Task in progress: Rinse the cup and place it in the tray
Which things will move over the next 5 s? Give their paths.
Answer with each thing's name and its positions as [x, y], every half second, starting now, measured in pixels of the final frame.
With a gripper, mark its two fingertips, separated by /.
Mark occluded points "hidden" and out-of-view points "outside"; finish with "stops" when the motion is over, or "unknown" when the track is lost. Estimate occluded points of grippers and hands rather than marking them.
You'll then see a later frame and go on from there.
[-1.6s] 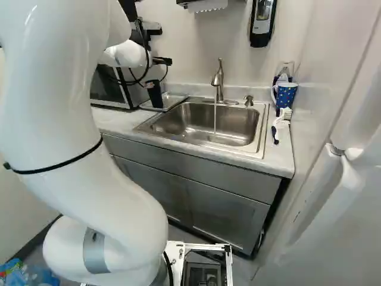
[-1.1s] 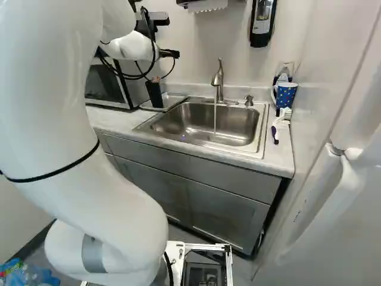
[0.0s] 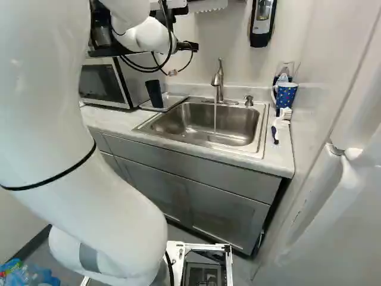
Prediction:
black robot gripper with orange tips: [171, 48]/[195, 49] [179, 47]/[203, 49] [188, 47]/[212, 48] [195, 47]/[218, 48] [197, 50]/[220, 51] [197, 53]/[220, 54] [197, 55]/[220, 55] [196, 56]/[220, 57] [193, 58]/[217, 59] stops

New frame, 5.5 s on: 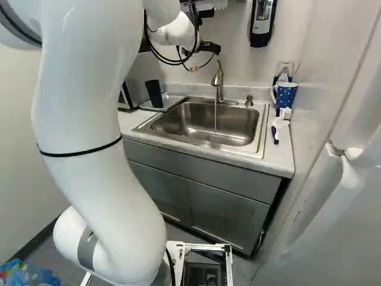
black robot gripper with orange tips: [193, 53]/[218, 54] [198, 54]/[221, 54] [196, 58]/[220, 58] [195, 60]/[219, 60] [194, 62]/[219, 62] [190, 62]/[215, 62] [182, 65]/[208, 65] [178, 74]/[206, 74] [179, 83]/[207, 84] [179, 93]/[209, 94] [180, 99]/[211, 100]

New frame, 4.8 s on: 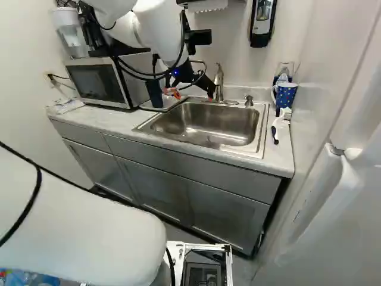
metal faucet handle: [220, 68] [220, 68] [220, 68] [221, 68] [224, 66] [229, 65] [232, 63] [228, 63] stops

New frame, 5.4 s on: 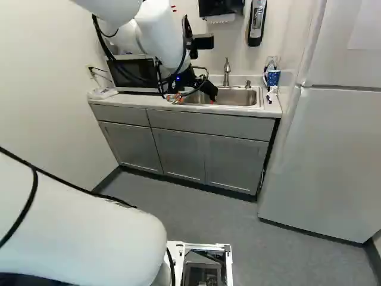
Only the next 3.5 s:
black robot gripper with orange tips: [181, 102]/[213, 103] [179, 107]/[210, 108] [177, 112]/[207, 113] [174, 118]/[202, 120] [169, 125]/[196, 126] [165, 131]/[192, 133] [162, 136]/[189, 137] [160, 138]/[188, 139]

